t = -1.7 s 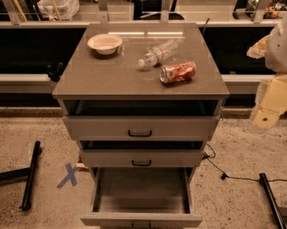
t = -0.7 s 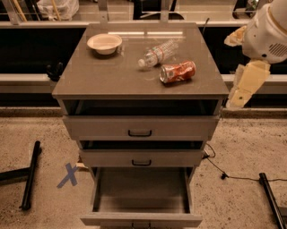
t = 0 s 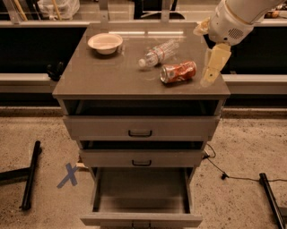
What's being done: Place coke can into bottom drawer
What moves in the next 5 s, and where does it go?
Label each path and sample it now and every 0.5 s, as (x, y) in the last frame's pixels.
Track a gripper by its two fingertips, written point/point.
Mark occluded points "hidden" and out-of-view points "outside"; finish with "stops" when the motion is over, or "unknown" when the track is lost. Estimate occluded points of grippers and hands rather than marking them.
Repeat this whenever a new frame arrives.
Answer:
red coke can: (178, 72) (178, 72) (178, 72) (178, 72) (178, 72) (181, 70) (185, 72) (185, 78) (183, 88) (179, 108) (172, 141)
robot gripper: (205, 85)/(194, 32) (187, 83)/(179, 35) (176, 85)/(170, 39) (171, 85)/(167, 51) (166, 86)/(164, 63) (169, 84)/(166, 61) (172, 86)/(167, 62) (172, 91)/(166, 66) (168, 100)/(164, 75) (164, 118)/(161, 95) (156, 149)/(155, 127)

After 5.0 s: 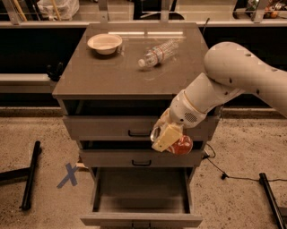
red coke can: (172, 141) (173, 149) (172, 162) (171, 173) (170, 176) (168, 180) (166, 184) (166, 185) (168, 188) (168, 194) (165, 196)
robot gripper: (156, 149)/(155, 127) (157, 158)/(156, 136) (158, 170)/(157, 150) (159, 181)/(157, 161) (158, 185)/(157, 165) (157, 189)/(155, 170) (156, 194)/(153, 174) (156, 195)/(154, 175) (158, 196)/(158, 178) (158, 200)/(159, 183) (156, 201)/(157, 185)

